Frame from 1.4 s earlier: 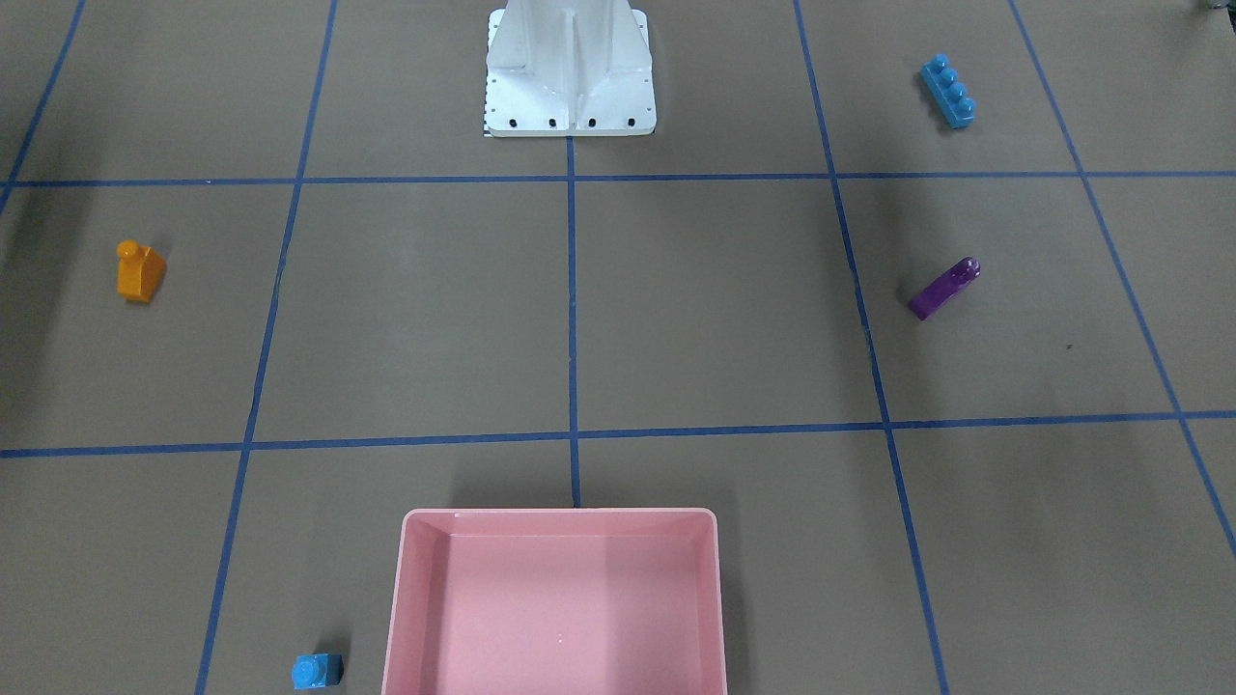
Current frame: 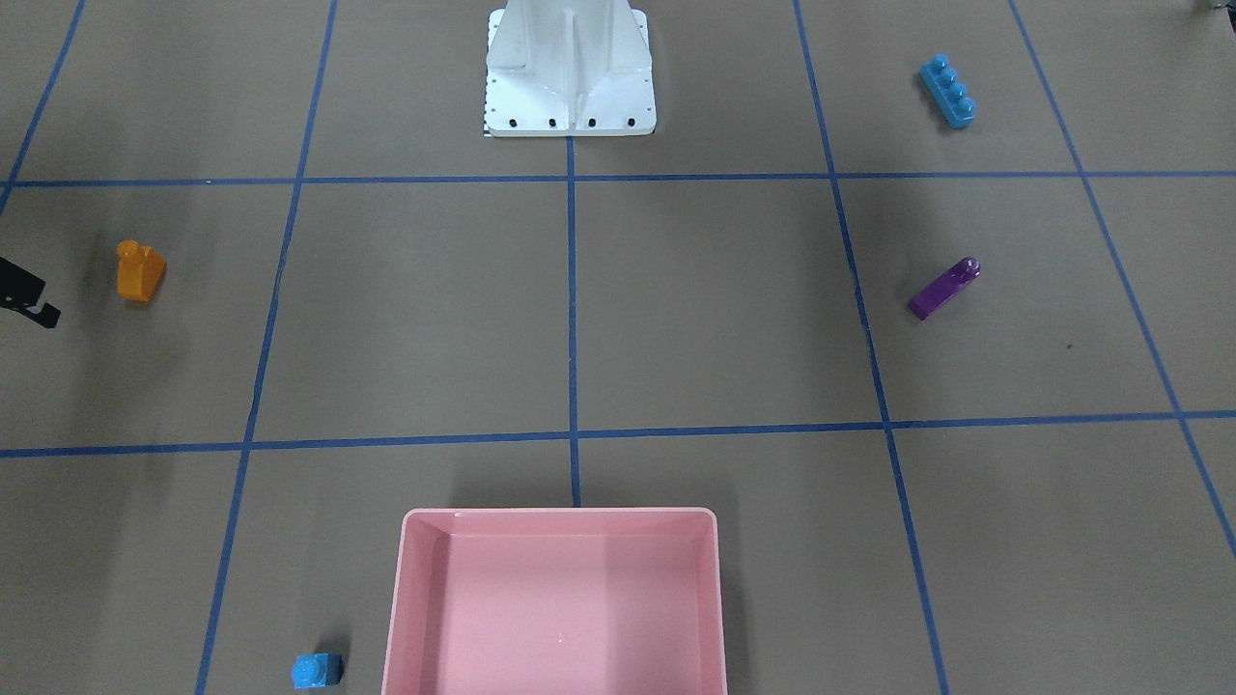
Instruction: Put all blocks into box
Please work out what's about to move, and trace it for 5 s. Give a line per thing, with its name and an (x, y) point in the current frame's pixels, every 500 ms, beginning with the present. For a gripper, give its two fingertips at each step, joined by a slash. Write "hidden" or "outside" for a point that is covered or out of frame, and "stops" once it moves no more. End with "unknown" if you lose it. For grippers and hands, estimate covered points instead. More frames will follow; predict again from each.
orange block: (139, 272) (142, 272) (144, 272) (147, 272) (138, 261) (140, 284) (148, 326) (156, 368) (217, 447) (281, 509) (325, 543)
robot's left gripper: outside outside outside outside outside (1220, 288)/(1149, 268) (1080, 299)/(1012, 270) (1020, 294)/(956, 261) (995, 290)/(937, 256) (980, 287)/(924, 253) (984, 293)/(930, 261)
robot's right gripper: (53, 323)/outside (156, 314)/(89, 311) (180, 284)/(115, 282) (180, 275)/(138, 274) (160, 264)/(137, 264) (100, 263)/(76, 263) (78, 296)/(52, 298) (140, 355)/(109, 355) (233, 453)/(200, 447) (309, 518)/(273, 510) (344, 544)/(309, 538)

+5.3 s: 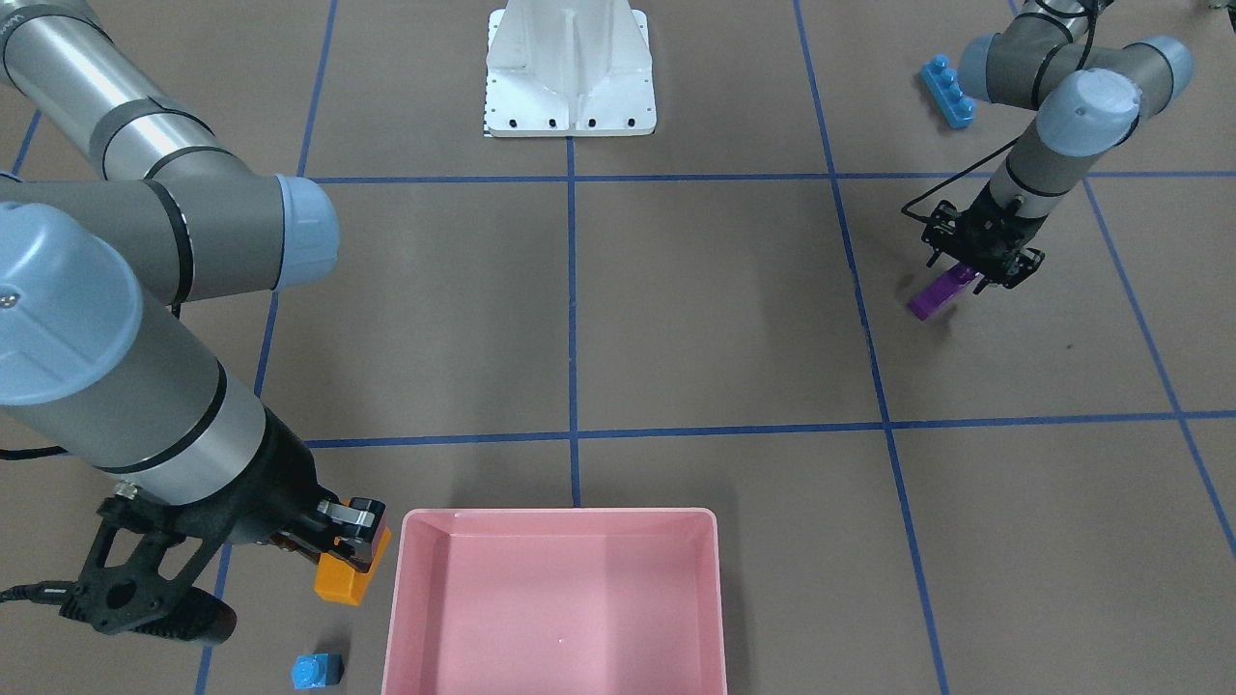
orange block: (352, 564) (365, 583) (380, 600) (418, 597) (457, 593) (481, 591) stops
purple block: (944, 288) (938, 279) (931, 270) (916, 261) (900, 253) (856, 283) (761, 392) (660, 537) (617, 588) (606, 588) (596, 587)
robot's left gripper: (974, 290)/(931, 265) (965, 287)/(930, 266) (946, 256)/(926, 244) (952, 231)/(931, 219) (950, 232)/(927, 219) (861, 243)/(835, 230) (779, 376)/(748, 365) (666, 533)/(632, 526) (649, 583)/(617, 579) (657, 579)/(626, 576) (673, 575)/(609, 569)
robot's right gripper: (367, 560)/(331, 554) (389, 580)/(353, 574) (404, 598)/(367, 594) (452, 603)/(419, 603) (475, 594)/(399, 591) (349, 566)/(246, 564) (164, 564)/(51, 578) (140, 580)/(34, 597) (205, 616)/(107, 629) (299, 640)/(209, 647) (337, 658)/(254, 663)

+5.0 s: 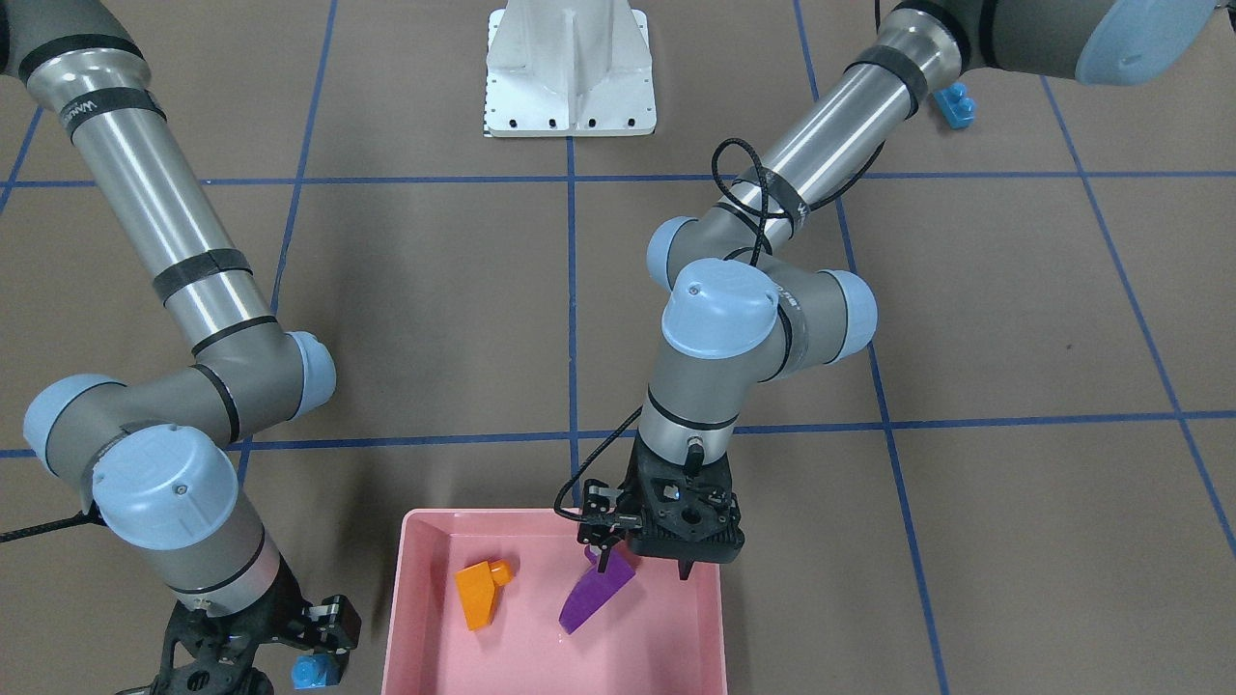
small blue block: (317, 670) (314, 670) (312, 671) (320, 678) (328, 685) (413, 666) (479, 651) stops
robot's left gripper: (675, 575)/(607, 568) (683, 573)/(597, 564) (679, 564)/(592, 553) (708, 544)/(619, 533) (843, 474)/(751, 463) (963, 369)/(877, 357) (1040, 290)/(959, 282) (1095, 217)/(1020, 221) (1053, 175)/(991, 186) (991, 135)/(934, 149) (998, 103)/(941, 112)
robot's right gripper: (338, 658)/(255, 664) (348, 660)/(275, 665) (334, 664)/(296, 667) outside (355, 686)/(315, 688) (463, 648)/(425, 651) (533, 619)/(442, 621) (512, 583)/(414, 576) (326, 457)/(225, 447) (94, 339)/outside outside

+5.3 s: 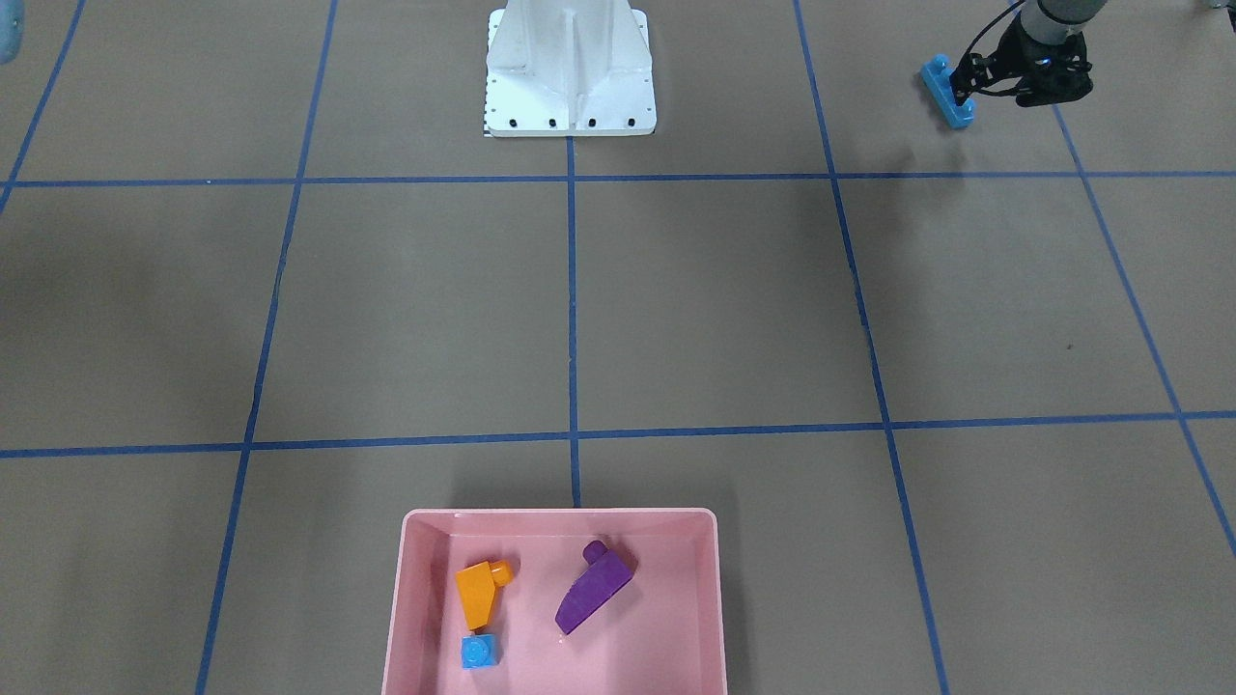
long blue block: (946, 91) (946, 91) (946, 91) (942, 82) (935, 65) (916, 62) (876, 84) (842, 114) (830, 174) (806, 252) (772, 345)
robot's left gripper: (1013, 96)/(957, 103) (967, 103)/(915, 109) (964, 100)/(913, 106) (963, 99)/(916, 105) (941, 95)/(922, 96) (932, 45)/(913, 45) (900, 61)/(883, 59) (844, 133)/(826, 132) (841, 192)/(821, 191) (844, 240)/(824, 240) (804, 326)/(784, 332)

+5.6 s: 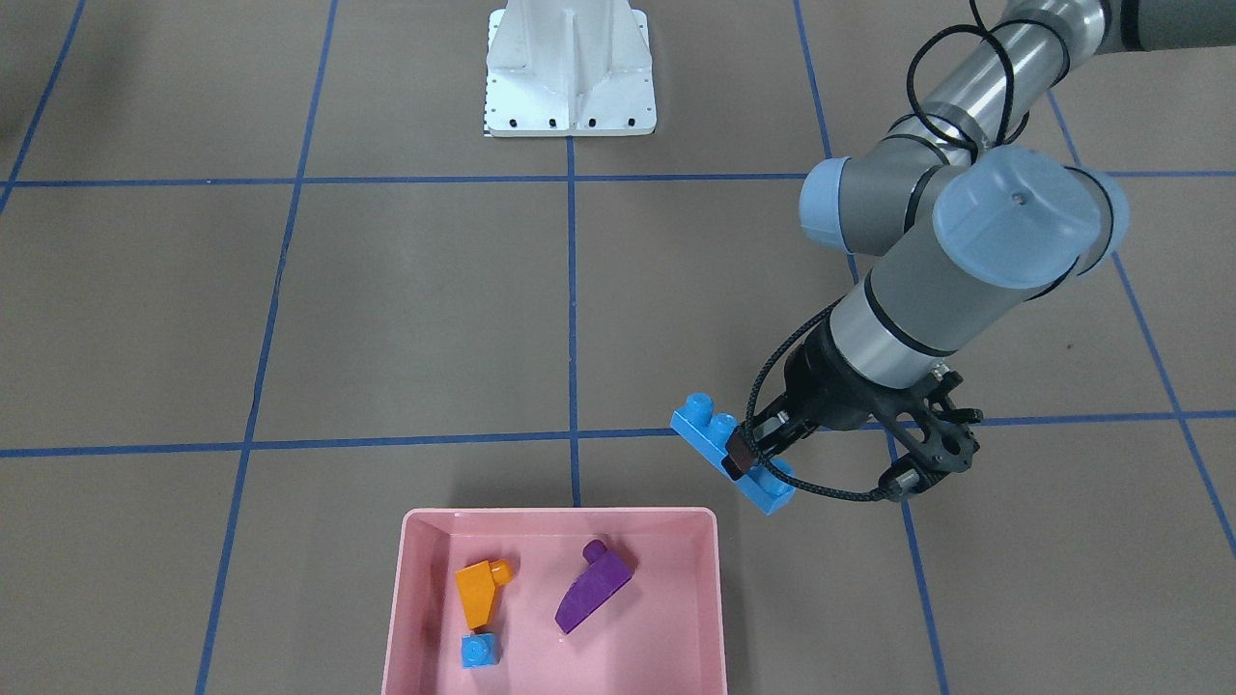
orange block: (481, 591) (481, 591) (471, 583) (459, 572) stops
long blue block: (732, 454) (654, 578) (581, 598) (530, 598) (512, 595) (512, 595) (512, 595) (512, 595) (513, 595) (520, 594) (527, 593)
green block: hidden hidden hidden hidden hidden hidden hidden hidden (396, 608) (418, 587) (441, 565)
robot's left gripper: (753, 457)/(731, 470) (685, 571)/(663, 592) (623, 597)/(603, 622) (614, 549)/(558, 609) (621, 535)/(567, 594) (654, 510)/(602, 571) (824, 529)/(763, 589) (1132, 483)/(1051, 508) outside/(1187, 454) outside/(1200, 447) outside/(1197, 439)
robot's right gripper: outside outside outside outside outside outside outside (231, 580)/(190, 583) (427, 602)/(390, 606) (506, 582)/(433, 588) (451, 576)/(348, 590)

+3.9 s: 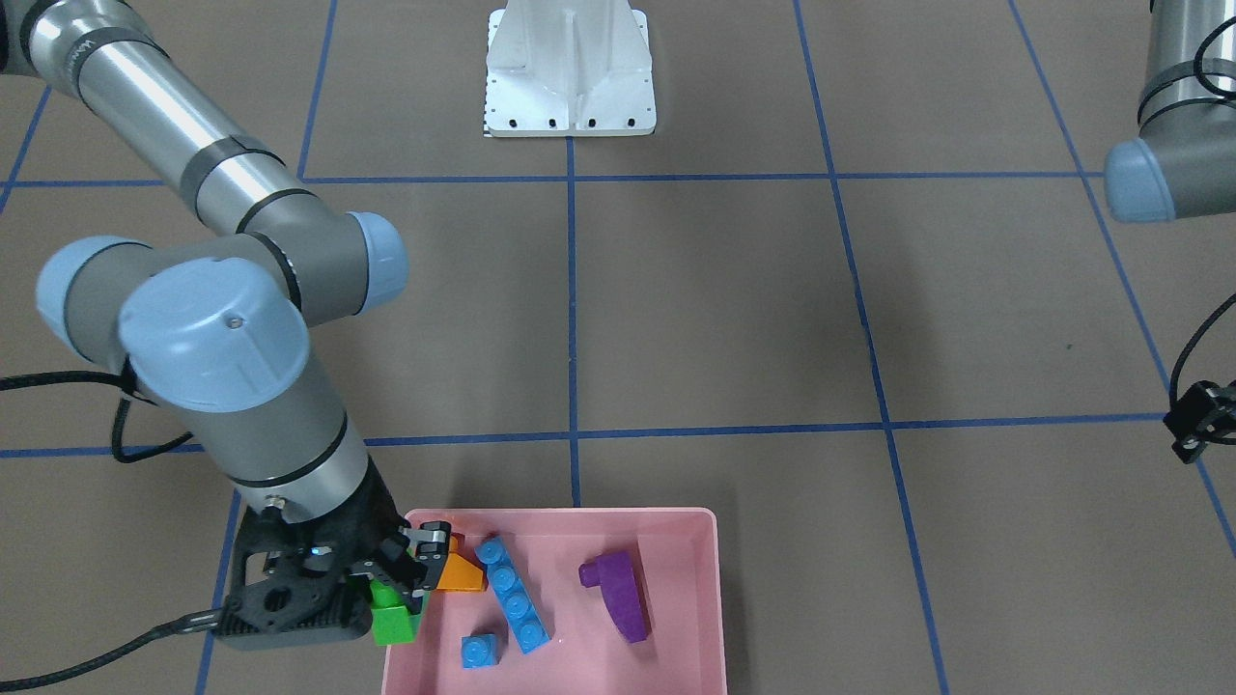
green block: (394, 610) (416, 589) (438, 568) stops
robot's left gripper: outside/(1183, 456) outside/(1200, 448) outside/(1198, 440) outside/(1192, 408) outside/(1219, 324) outside/(1221, 250) outside outside outside outside outside
robot's right gripper: (413, 604)/(376, 608) (503, 583)/(435, 589) (467, 577)/(365, 590) (162, 509)/(46, 529) outside outside outside outside outside outside outside

